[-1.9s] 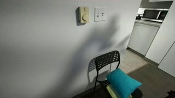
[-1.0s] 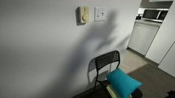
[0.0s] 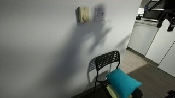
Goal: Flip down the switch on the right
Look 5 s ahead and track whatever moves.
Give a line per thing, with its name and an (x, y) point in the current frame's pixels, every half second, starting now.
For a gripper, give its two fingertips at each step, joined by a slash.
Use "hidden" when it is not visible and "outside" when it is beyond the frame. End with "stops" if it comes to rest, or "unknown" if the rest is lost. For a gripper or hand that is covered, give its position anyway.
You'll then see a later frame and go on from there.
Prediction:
gripper: (159, 27)/(169, 31) (156, 26)/(164, 30) (138, 21)/(143, 27) (125, 20)/(131, 27) (115, 15)/(121, 23) (114, 15)/(120, 23) (113, 13)/(119, 21) (109, 11)/(115, 20) (105, 12)/(110, 21) (105, 12)/(109, 20) (105, 16)/(110, 23)

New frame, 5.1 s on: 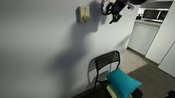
gripper: (105, 15)/(110, 23) (108, 11)/(111, 19) (105, 12)/(108, 20) (105, 15)/(108, 22) (107, 20)/(111, 26) (107, 17)/(111, 24) (105, 12)/(108, 20) (104, 12)/(107, 20) (104, 15)/(107, 22) (104, 15)/(107, 22) (109, 20)/(112, 27)

